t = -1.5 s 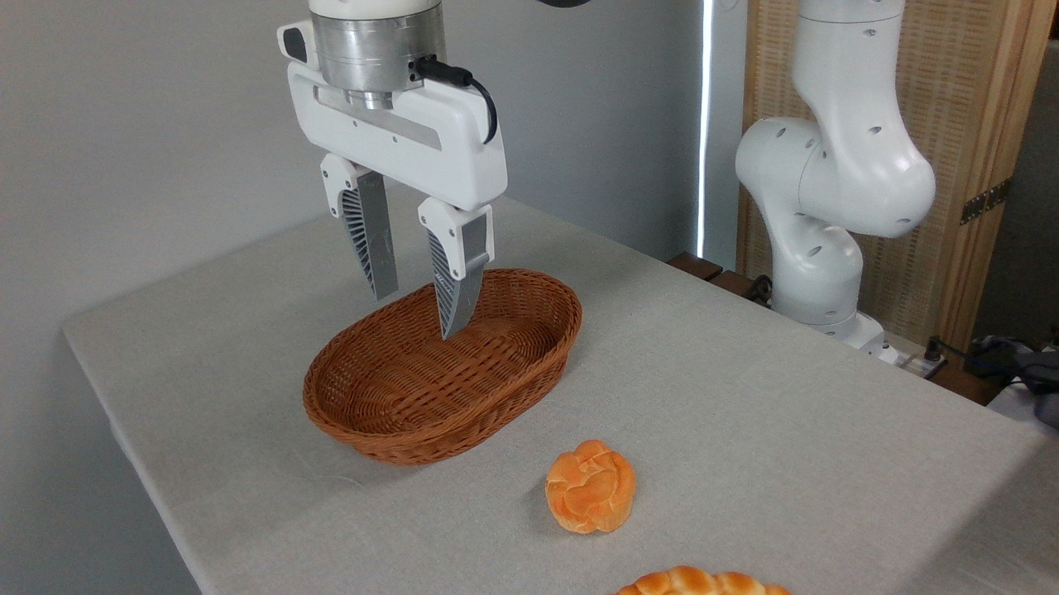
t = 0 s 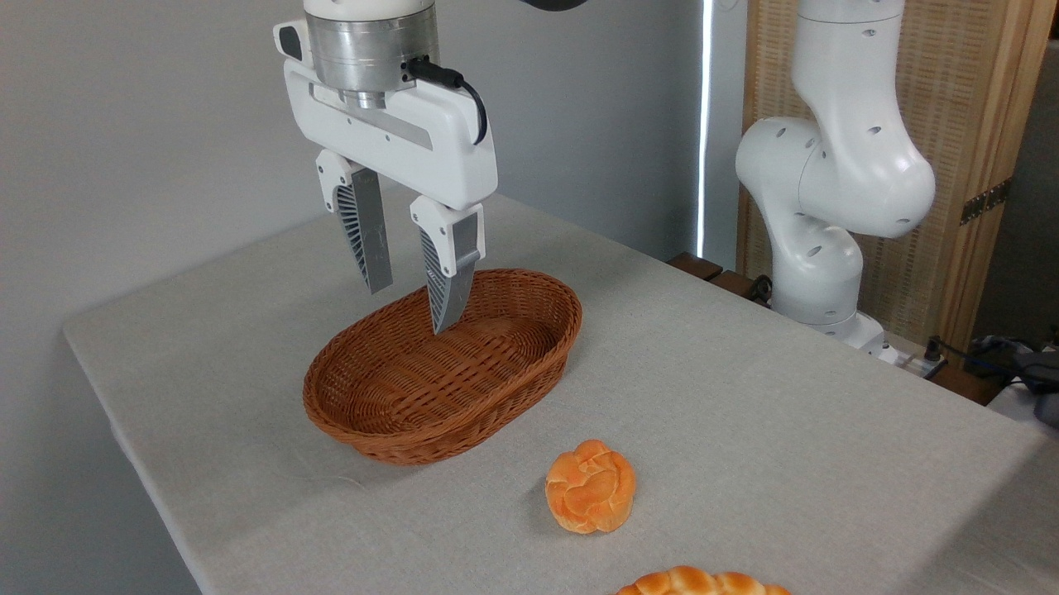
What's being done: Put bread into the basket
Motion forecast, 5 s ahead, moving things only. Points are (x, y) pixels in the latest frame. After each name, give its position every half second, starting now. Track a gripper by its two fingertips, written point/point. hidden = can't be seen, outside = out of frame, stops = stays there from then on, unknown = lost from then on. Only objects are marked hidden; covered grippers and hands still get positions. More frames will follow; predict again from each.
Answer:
robot gripper: (376, 293)/(437, 334) (386, 295)/(444, 338) (397, 297)/(451, 342) (416, 310)/(464, 359) (471, 364)/(505, 423) (528, 402)/(566, 463) (564, 427)/(598, 486) (572, 446)/(604, 502) (572, 463)/(601, 514) stops

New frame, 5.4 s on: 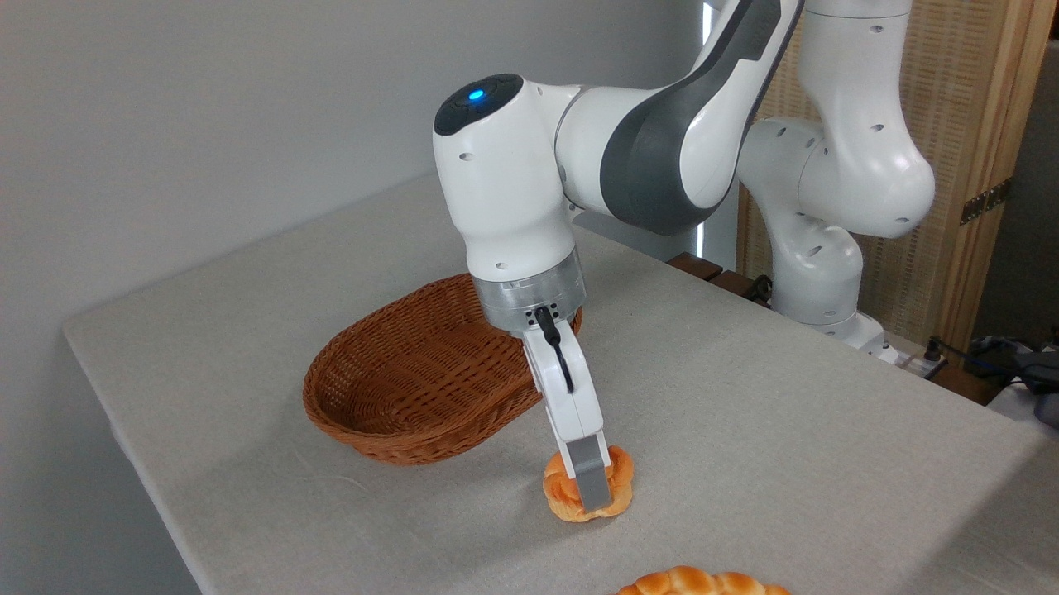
round knotted bread roll: (589, 481) (589, 482) (585, 481) (542, 443) (487, 382) (430, 339) (419, 354) (419, 389) (422, 404) stops
robot gripper: (576, 471)/(597, 509) (579, 476)/(594, 503) (577, 476)/(587, 498) (533, 437)/(547, 458) (475, 374)/(496, 393) (417, 334)/(440, 352) (405, 349)/(430, 369) (386, 346)/(418, 376) (369, 336)/(407, 374) (352, 319)/(396, 365) (355, 311)/(402, 358)

